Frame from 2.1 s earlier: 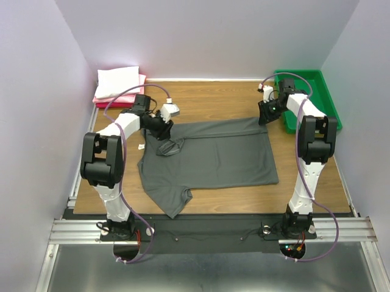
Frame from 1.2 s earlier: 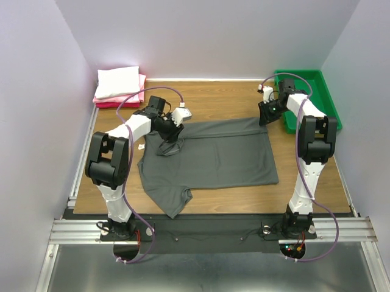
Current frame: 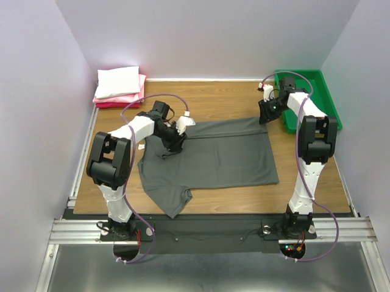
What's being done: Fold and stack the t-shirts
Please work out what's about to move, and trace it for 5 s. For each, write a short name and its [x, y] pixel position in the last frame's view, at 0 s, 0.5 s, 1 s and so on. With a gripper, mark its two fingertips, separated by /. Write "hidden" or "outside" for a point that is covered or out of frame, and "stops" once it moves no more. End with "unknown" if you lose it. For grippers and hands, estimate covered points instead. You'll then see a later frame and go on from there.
robot's left gripper: [178, 147]/[180, 151] [153, 135]/[156, 137] [151, 146]/[156, 147] [153, 145]/[157, 146] [154, 145]/[157, 146] [153, 143]/[160, 148] [161, 150]/[166, 159] [163, 156]/[163, 156] [169, 159]/[169, 159] [171, 161]/[172, 163] [151, 125]/[155, 127]

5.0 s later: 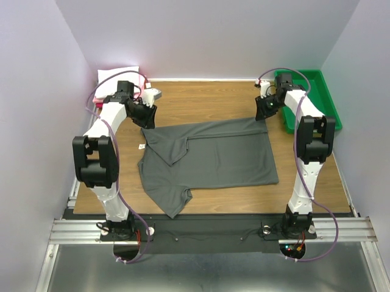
dark grey t-shirt: [204, 159] [202, 159] [201, 141] [202, 137] [202, 137] [202, 137] [202, 137] [203, 137] [202, 139] [205, 138] [205, 134]
robot's left gripper: [151, 125]/[155, 127] [146, 133]/[149, 135] [146, 114]/[150, 116] [145, 109]/[151, 114] [148, 156]/[152, 162] [150, 158]/[154, 165] [152, 165]/[156, 172] [156, 171]/[157, 173] [154, 174]/[154, 174] [154, 162]/[154, 162] [151, 146]/[151, 146]
robot's right gripper: [256, 120]/[258, 119] [258, 127]/[260, 126] [253, 112]/[257, 110] [254, 117]/[262, 111] [262, 160]/[266, 155] [264, 161]/[267, 156] [265, 168]/[269, 162] [268, 162]/[268, 162] [270, 160]/[270, 160] [271, 151]/[271, 151] [266, 135]/[266, 135]

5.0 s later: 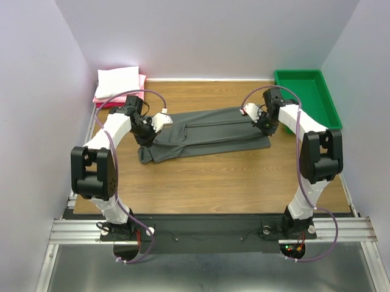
robot's left gripper: [151, 145]/[151, 145] [153, 140]/[153, 140] [153, 141]/[153, 141] [153, 141]/[153, 141] [153, 142]/[153, 142] [153, 142]/[153, 142] [155, 142]/[155, 142] [153, 136]/[155, 139] [153, 148]/[158, 152] [158, 155]/[163, 157] [156, 156]/[162, 157]
robot's right gripper: [266, 134]/[266, 134] [266, 134]/[266, 134] [269, 134]/[269, 134] [269, 137]/[269, 137] [270, 140]/[270, 140] [271, 141]/[271, 141] [267, 141]/[267, 141] [264, 139]/[268, 134] [260, 135]/[264, 132] [257, 138]/[262, 135] [258, 138]/[261, 135]

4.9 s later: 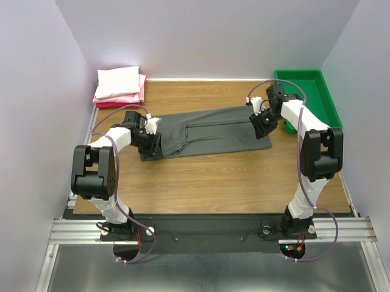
robot's left gripper: [157, 156]/[163, 157] [155, 157]/[160, 158] [160, 154]/[160, 154] [161, 130]/[161, 130] [160, 124]/[161, 124] [157, 130]/[158, 130] [177, 138]/[178, 138] [177, 132]/[179, 132] [170, 125]/[174, 126] [170, 131]/[174, 132] [173, 121]/[177, 122]
robot's right gripper: [258, 138]/[261, 135] [258, 138]/[262, 135] [259, 138]/[262, 135] [259, 139]/[262, 136] [259, 140]/[262, 138] [258, 140]/[262, 138] [258, 142]/[261, 140] [254, 136]/[257, 135] [249, 122]/[253, 119] stops

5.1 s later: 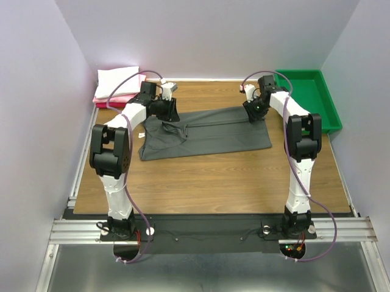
robot's left gripper: [176, 119]/[180, 120] [186, 124]/[191, 126] [185, 124]/[190, 126] [187, 126]/[188, 127] [187, 127]/[187, 127] [186, 124]/[186, 124] [185, 126]/[189, 128] [189, 130]/[192, 133] [186, 136]/[189, 139] [186, 140]/[186, 140] [184, 141]/[186, 143]
robot's right gripper: [251, 122]/[254, 119] [251, 120]/[255, 116] [254, 116]/[258, 112] [259, 120]/[263, 117] [261, 118]/[261, 118] [264, 117]/[264, 117] [263, 120]/[265, 118] [264, 126]/[266, 124] [263, 131]/[265, 129] [264, 132]/[264, 132] [264, 132]/[264, 132]

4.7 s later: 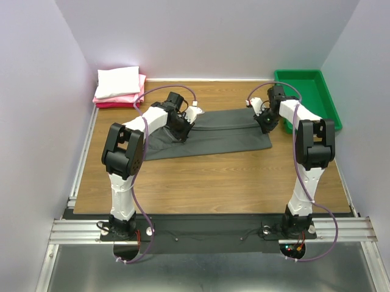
dark grey t-shirt: [205, 133] [205, 133] [205, 133] [207, 131] [207, 131] [207, 131] [209, 132] [215, 132] [214, 138] [204, 141] [194, 143]
robot's left gripper: [185, 140]/[186, 141] [185, 142]/[185, 142] [184, 137]/[184, 137] [185, 130]/[185, 130] [176, 132]/[179, 134] [162, 147]/[164, 148] [164, 118]/[166, 119] [169, 113]/[172, 114] [180, 120]/[182, 120] [183, 111]/[185, 112] [182, 114]/[185, 115]
robot's right gripper: [264, 132]/[264, 132] [264, 132]/[264, 132] [264, 131]/[264, 131] [267, 125]/[267, 125] [264, 123]/[267, 120] [260, 132]/[262, 131] [255, 163]/[256, 162] [249, 140]/[250, 140] [241, 158]/[241, 158] [219, 151]/[219, 150] [224, 134]/[226, 133]

